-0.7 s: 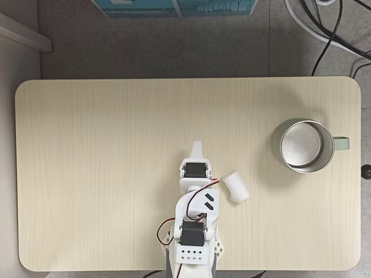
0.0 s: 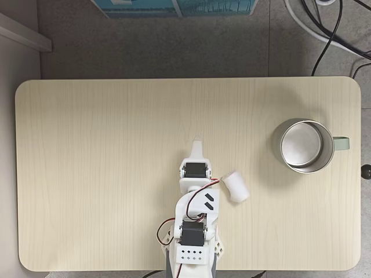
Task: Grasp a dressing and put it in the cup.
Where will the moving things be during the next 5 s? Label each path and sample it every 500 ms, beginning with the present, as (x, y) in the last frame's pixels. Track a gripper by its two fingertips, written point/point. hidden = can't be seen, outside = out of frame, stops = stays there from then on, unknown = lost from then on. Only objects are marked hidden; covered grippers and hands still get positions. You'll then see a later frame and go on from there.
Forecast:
white robot gripper: (198, 137)/(198, 140) (221, 145)/(220, 149) (242, 153)/(239, 159) (252, 164)/(242, 180) (254, 171)/(236, 194) (249, 176)/(232, 196) (246, 178)/(233, 193) (253, 176)/(241, 190) (259, 174)/(250, 187) (283, 163)/(275, 175) (316, 143)/(307, 154)

